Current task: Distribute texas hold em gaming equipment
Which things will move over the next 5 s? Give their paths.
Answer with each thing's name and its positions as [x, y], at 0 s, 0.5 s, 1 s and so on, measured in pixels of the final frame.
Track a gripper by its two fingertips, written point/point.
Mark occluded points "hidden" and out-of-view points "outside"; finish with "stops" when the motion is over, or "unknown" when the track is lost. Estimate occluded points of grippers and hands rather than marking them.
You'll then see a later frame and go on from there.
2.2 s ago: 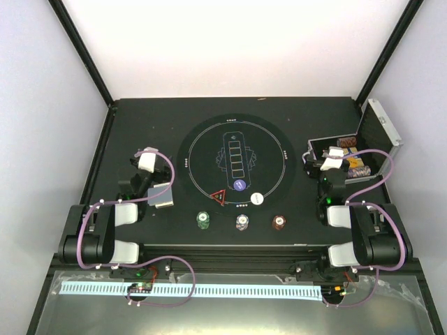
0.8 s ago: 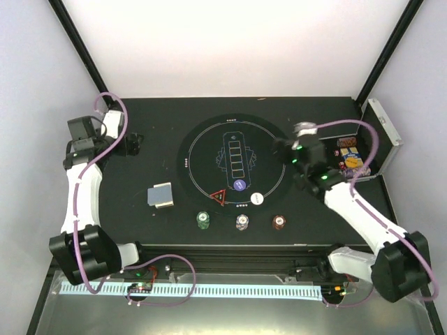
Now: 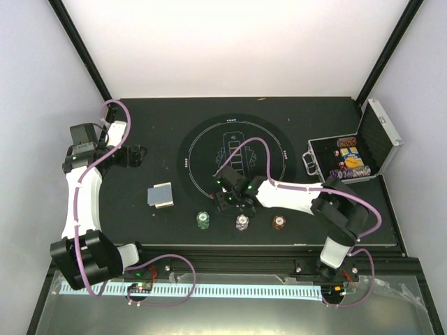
red triangular all-in marker: [219, 197] [215, 195] [203, 185] [195, 176] stops
blue round blind button: hidden hidden hidden [240, 185] hidden hidden hidden hidden hidden [234, 136] [234, 136]
left gripper: [142, 161]/[147, 149] [142, 161]/[147, 149] [142, 162]/[147, 151] [144, 164]/[149, 154] [144, 165]/[149, 155] [144, 163]/[148, 153] [144, 162]/[149, 153] [145, 163]/[150, 154] [146, 165]/[151, 156] stops
right gripper: [217, 205]/[226, 199] [213, 199]/[220, 194] [201, 189]/[209, 184] [199, 181]/[209, 176] [228, 189]/[239, 184] [234, 189]/[245, 185] [231, 171]/[242, 167] [230, 141]/[241, 138] [237, 164]/[249, 160] [245, 195]/[257, 190] [249, 200]/[260, 195]

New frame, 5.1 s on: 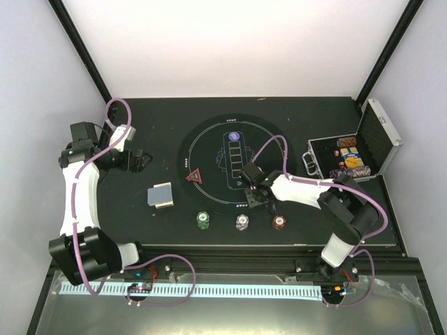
right gripper: [250, 201]/[261, 197] [248, 198]/[260, 193] [219, 204]/[231, 198] [195, 226]/[207, 217] [196, 224]/[207, 217] [198, 223]/[207, 216] [198, 222]/[207, 216] [198, 216]/[207, 210] [198, 191]/[207, 185] [200, 176]/[209, 170] [199, 176]/[209, 169]

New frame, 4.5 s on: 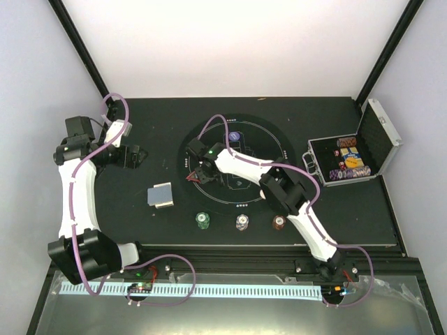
right gripper: [200, 177]/[209, 170] [199, 176]/[209, 169] [199, 175]/[210, 168] [195, 207]/[207, 199] [194, 227]/[206, 218] [198, 225]/[207, 217] [197, 224]/[207, 217] [197, 224]/[206, 217] [202, 200]/[211, 194] [234, 141]/[244, 137] [238, 141]/[249, 137]

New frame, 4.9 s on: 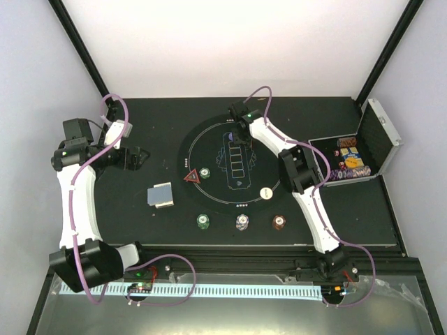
right gripper: [238, 141]/[249, 137] [237, 141]/[249, 137] [208, 179]/[220, 171] [193, 226]/[205, 217] [196, 226]/[207, 218] [198, 223]/[207, 216] [201, 218]/[210, 211] [226, 203]/[236, 197] [247, 192]/[257, 188] [245, 192]/[257, 188] [238, 210]/[250, 204]

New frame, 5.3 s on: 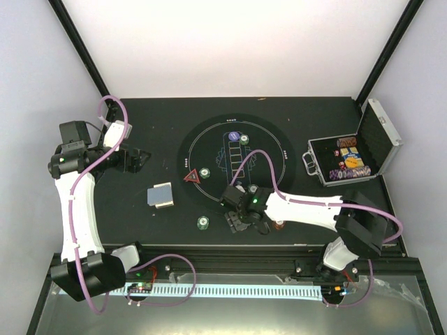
right gripper: [232, 227]/[244, 220] [229, 221]/[241, 215] [227, 216]/[238, 210] [217, 200]/[227, 195] [203, 183]/[212, 177] [201, 187]/[211, 181] [199, 188]/[211, 181] [200, 186]/[212, 179] [217, 204]/[229, 197] [236, 225]/[248, 219] [236, 225]/[247, 220]

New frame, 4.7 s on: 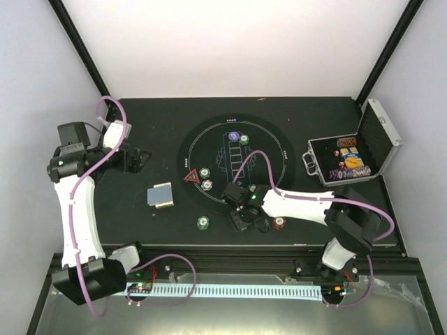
right gripper: [236, 225]/[247, 220] [237, 225]/[247, 220] [237, 225]/[247, 220] [237, 204]/[247, 200] [238, 159]/[249, 156] [248, 137]/[258, 134] [251, 136]/[262, 133] [251, 131]/[264, 128] [246, 160]/[260, 156] [234, 218]/[247, 211] [231, 229]/[244, 222]

